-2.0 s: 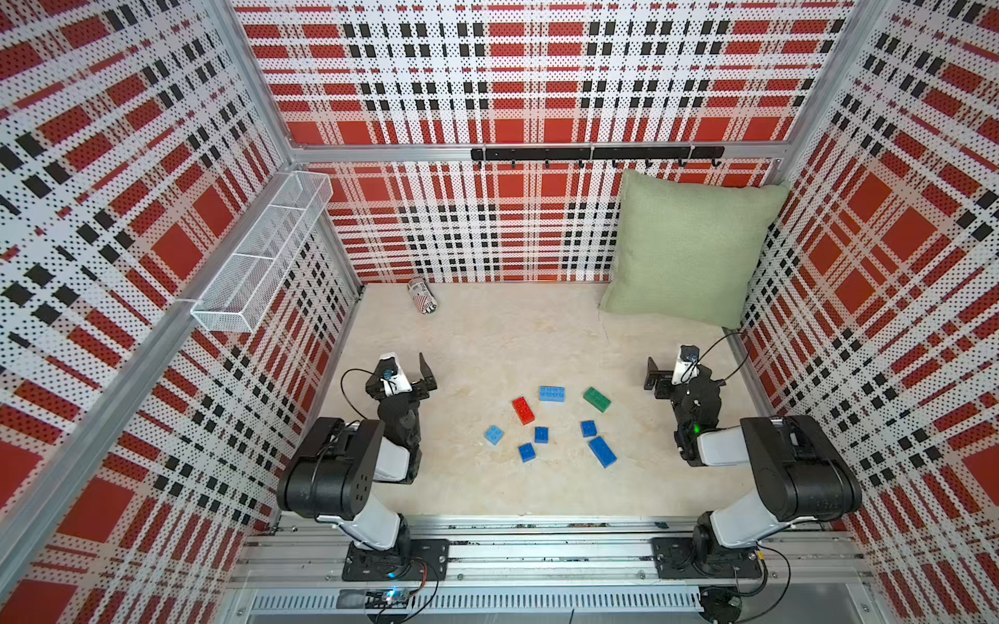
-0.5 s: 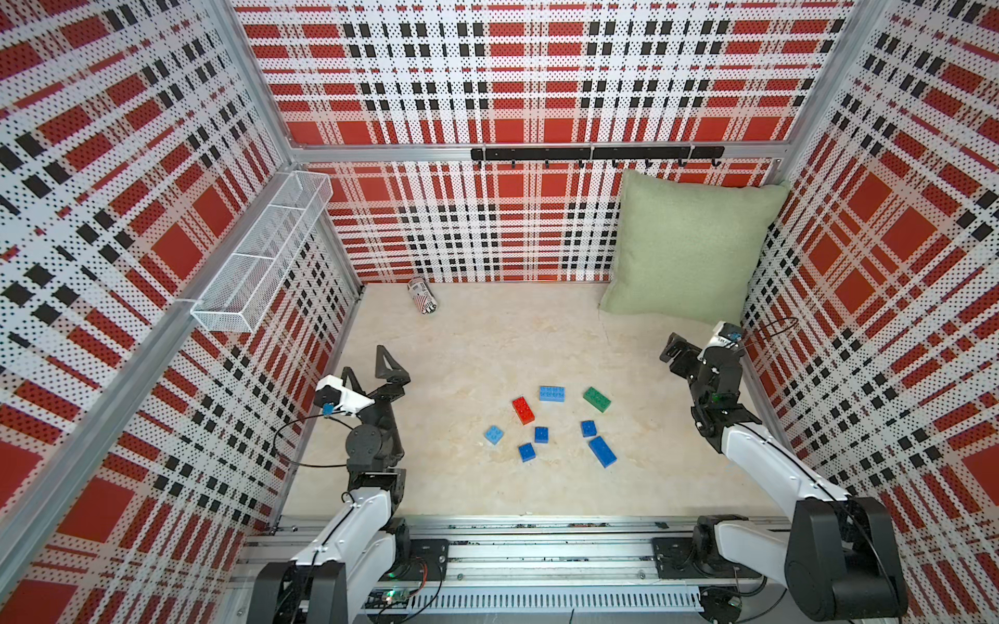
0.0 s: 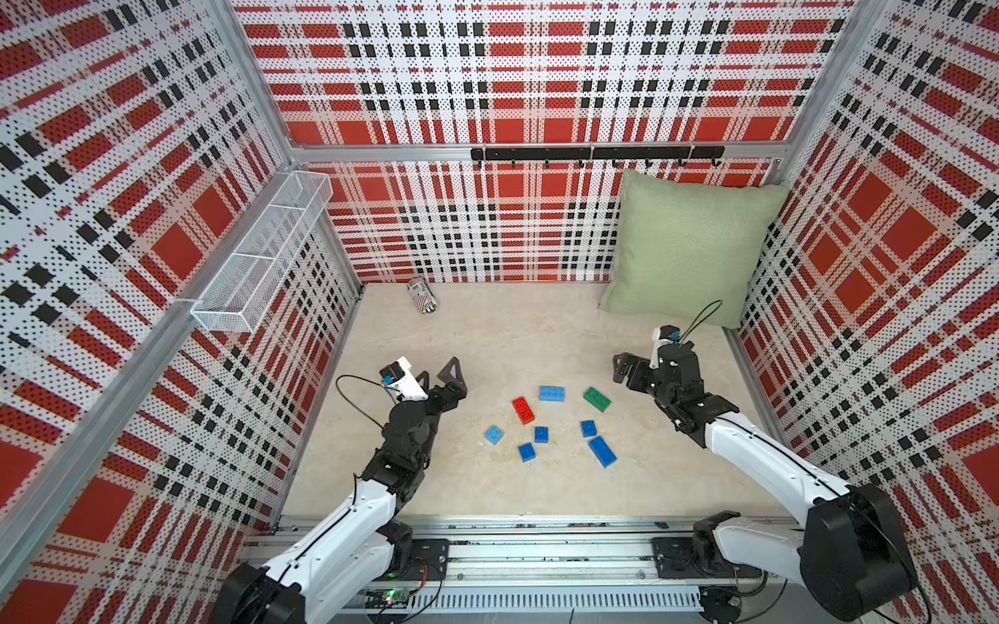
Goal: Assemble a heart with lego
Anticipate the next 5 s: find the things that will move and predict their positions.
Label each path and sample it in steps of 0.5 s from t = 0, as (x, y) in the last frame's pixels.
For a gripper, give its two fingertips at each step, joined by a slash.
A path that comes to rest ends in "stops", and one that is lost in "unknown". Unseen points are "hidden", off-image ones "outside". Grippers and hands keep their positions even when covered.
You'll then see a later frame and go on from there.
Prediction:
robot's left gripper: (425, 373)/(454, 359) (481, 433)/(510, 424) (486, 439)/(511, 428) (493, 418)/(517, 409) (480, 412)/(505, 403) (460, 416)/(486, 405) (455, 420)/(482, 409) (477, 441)/(501, 432) (496, 439)/(517, 431) (499, 423)/(519, 415) (457, 413)/(478, 402)
robot's right gripper: (616, 358)/(650, 367) (570, 399)/(605, 399) (572, 397)/(608, 398) (575, 397)/(611, 398) (534, 407)/(567, 397) (515, 413)/(536, 402) (514, 414)/(528, 406) (518, 414)/(529, 407) (525, 410)/(536, 403) (529, 406)/(540, 399) (506, 404)/(513, 394)

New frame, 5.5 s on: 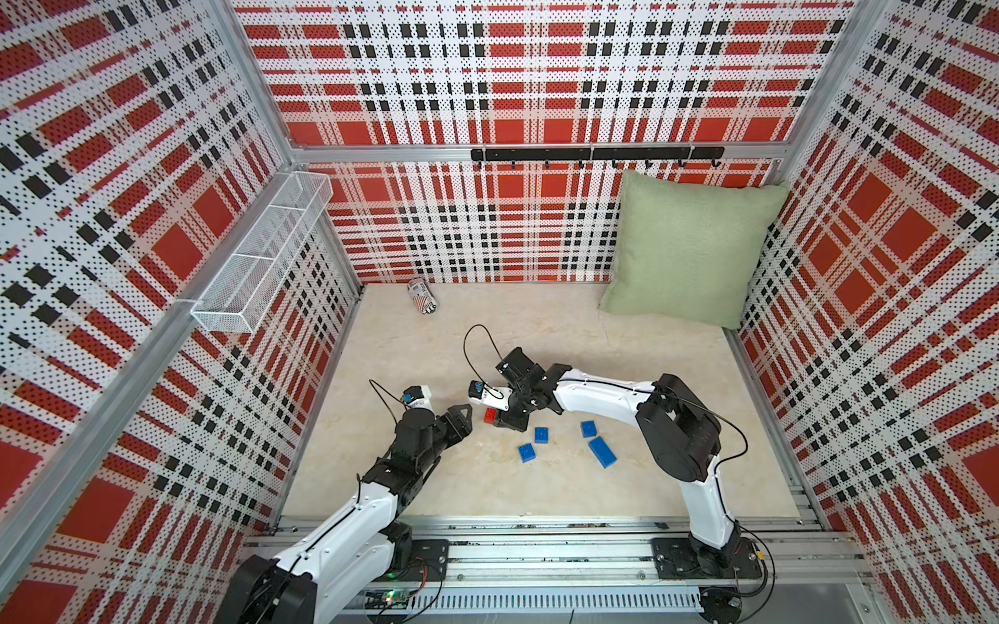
red brick: (498, 418) (499, 417) (497, 414) (496, 414) (496, 415) (496, 416) (504, 415) (517, 414) (523, 414) (521, 410) (503, 407)
robot's left gripper: (449, 419)/(470, 407) (452, 422)/(473, 410) (452, 422)/(473, 411) (452, 421)/(473, 409) (451, 421)/(472, 409) (450, 420)/(471, 409) (448, 420)/(469, 409) (465, 431)/(480, 421) (485, 420)/(500, 410) (491, 412)/(507, 404) (464, 409)/(479, 400)
robot's right gripper: (496, 423)/(499, 410) (500, 423)/(502, 411) (498, 422)/(501, 410) (495, 418)/(497, 407) (494, 421)/(497, 409) (494, 424)/(496, 411) (494, 427)/(496, 414) (517, 419)/(521, 407) (521, 421)/(525, 409) (521, 416)/(526, 405) (497, 419)/(502, 408)

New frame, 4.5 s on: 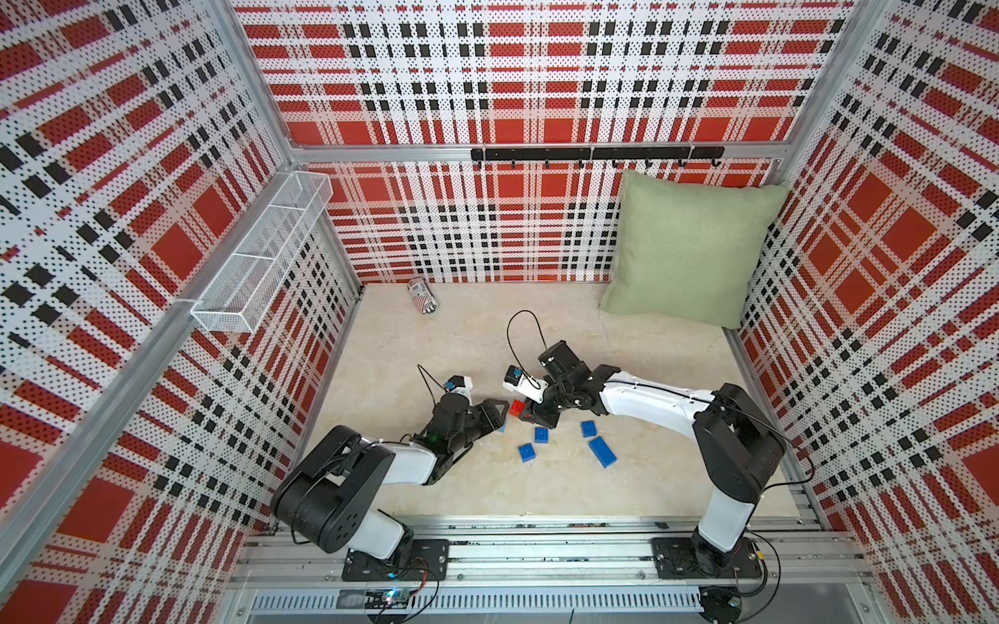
red brick: (523, 410) (504, 407) (500, 416) (498, 420) (497, 418) (495, 418) (494, 418) (492, 419) (501, 418) stops
robot's left gripper: (492, 412)/(508, 404) (465, 409)/(480, 400) (460, 416)/(476, 406) (460, 419)/(476, 410) (459, 419)/(475, 410) (463, 427)/(479, 418) (463, 419)/(478, 410) (471, 424)/(487, 417) (462, 414)/(479, 405) (457, 409)/(475, 399) (467, 411)/(487, 404)
robot's right gripper: (521, 416)/(526, 405) (498, 417)/(504, 406) (494, 426)/(499, 415) (496, 427)/(501, 415) (495, 426)/(499, 414) (492, 428)/(497, 416) (493, 428)/(497, 416) (491, 429)/(496, 417) (499, 426)/(505, 413) (504, 418)/(519, 392) (540, 409)/(562, 390)

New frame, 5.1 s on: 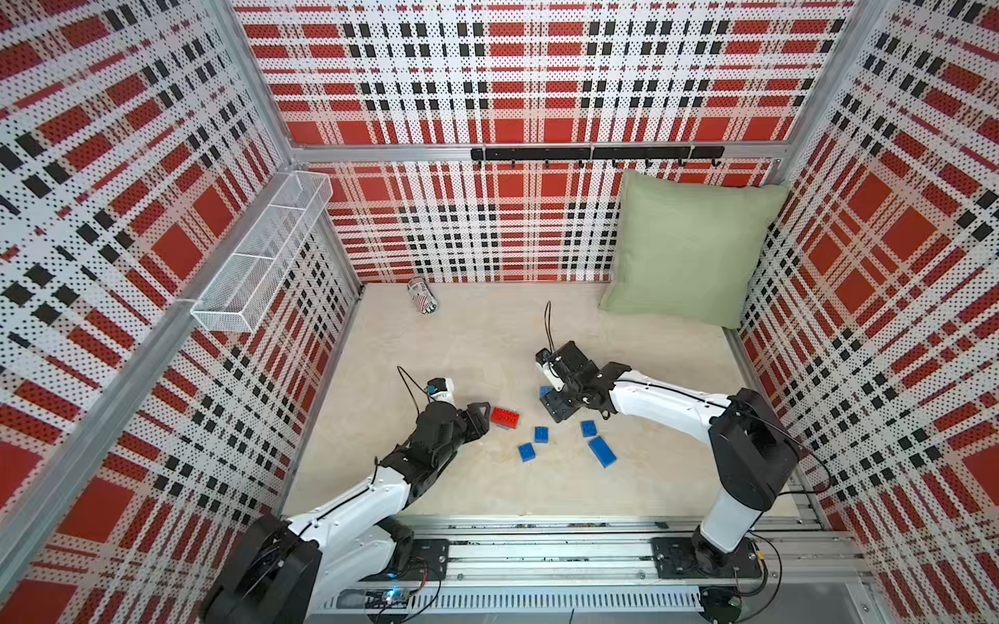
long light blue brick: (551, 393) (551, 393) hidden (551, 390) (516, 392) (500, 399) (498, 408) (498, 412) stops
robot's right gripper: (548, 405)/(570, 387) (549, 398)/(570, 379) (541, 395)/(557, 381) (546, 399)/(555, 390) (526, 399)/(534, 390) (494, 408)/(501, 397) (499, 417)/(505, 406) (498, 421)/(504, 409) stops

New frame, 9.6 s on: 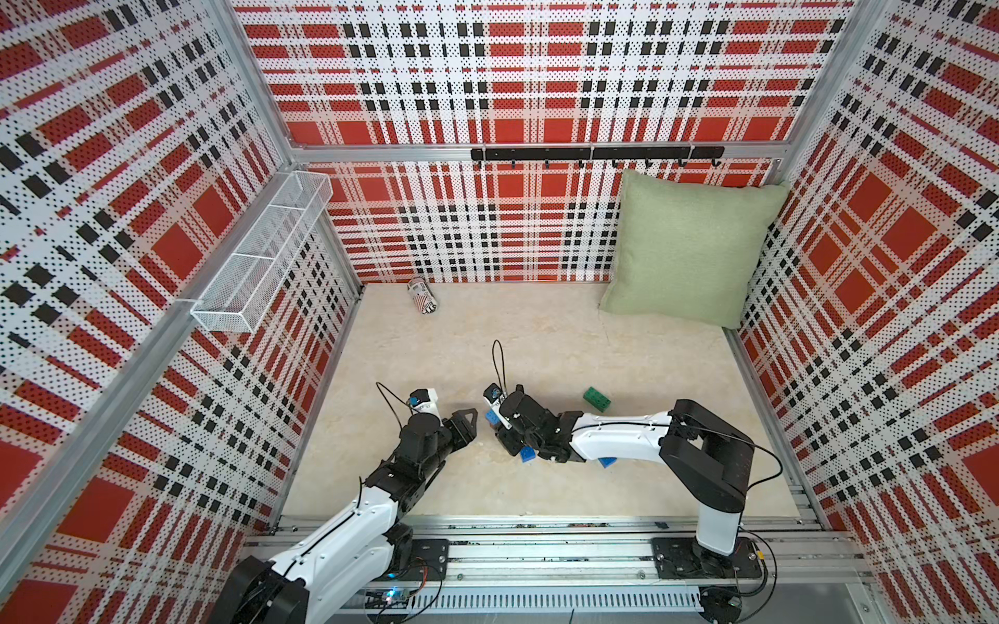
robot's left gripper: (457, 421)/(476, 412) (456, 420)/(475, 411) (456, 420)/(475, 410) (454, 419)/(473, 410) (455, 422)/(474, 413) (457, 423)/(477, 414) (465, 413)/(487, 404) (471, 417)/(495, 409) (476, 418)/(500, 412) stops
robot's right gripper: (497, 431)/(507, 421) (495, 428)/(504, 418) (508, 443)/(521, 429) (503, 429)/(523, 413) (518, 458)/(539, 447) (520, 460)/(532, 453) (519, 450)/(530, 442) (515, 432)/(525, 422) stops

